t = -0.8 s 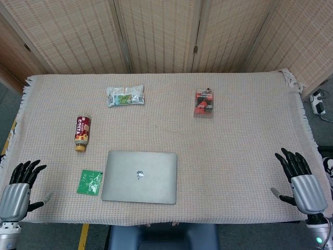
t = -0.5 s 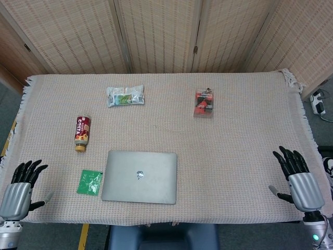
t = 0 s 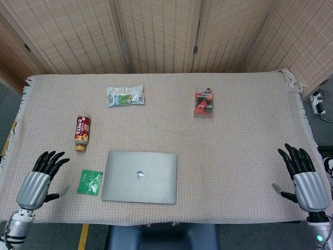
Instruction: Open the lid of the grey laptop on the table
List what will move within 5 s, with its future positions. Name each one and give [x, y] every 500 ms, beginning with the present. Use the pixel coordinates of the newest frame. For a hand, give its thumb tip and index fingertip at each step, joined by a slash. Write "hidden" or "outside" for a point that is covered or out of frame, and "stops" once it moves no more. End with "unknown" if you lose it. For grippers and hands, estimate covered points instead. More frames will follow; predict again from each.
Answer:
grey laptop: [140, 177] [140, 177] [140, 177] [140, 177] [140, 177] [140, 174] [141, 168] [142, 162] stops
left robot hand: [68, 186]/[70, 159] [106, 194]/[121, 167] [124, 201]/[143, 176] [139, 206]/[160, 182] [139, 204]/[158, 178] [138, 201]/[155, 175] [140, 190]/[154, 172] [142, 177]/[154, 164] [144, 171]/[156, 159] stops
right robot hand: [273, 184]/[278, 149] [269, 184]/[273, 149] [268, 185]/[272, 150] [268, 185]/[271, 151] [268, 185]/[271, 151] [268, 186]/[272, 152] [265, 190]/[267, 155] [253, 193]/[248, 165] [228, 196]/[213, 178] [199, 193]/[181, 181] [181, 189]/[164, 179]

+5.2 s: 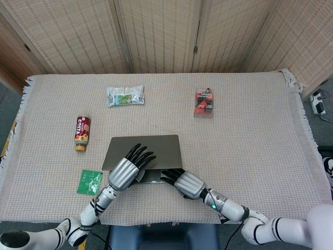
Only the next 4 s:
grey laptop: [143, 159] [142, 158] [141, 157] [140, 155] [140, 152] [140, 144] [140, 140] stops
left robot hand: [144, 170]/[156, 157] [143, 170]/[155, 155] [144, 168]/[155, 149] [135, 152]/[139, 126] [116, 128]/[112, 101] [105, 118]/[97, 91] [104, 110]/[95, 83] [102, 109]/[93, 83] [95, 125]/[89, 98]
right robot hand: [177, 189]/[160, 179] [176, 188]/[160, 178] [175, 186]/[159, 177] [174, 185]/[157, 174] [174, 184]/[157, 173] [173, 184]/[156, 172] [173, 183]/[157, 172] [173, 183]/[157, 172] [187, 173]/[171, 157]

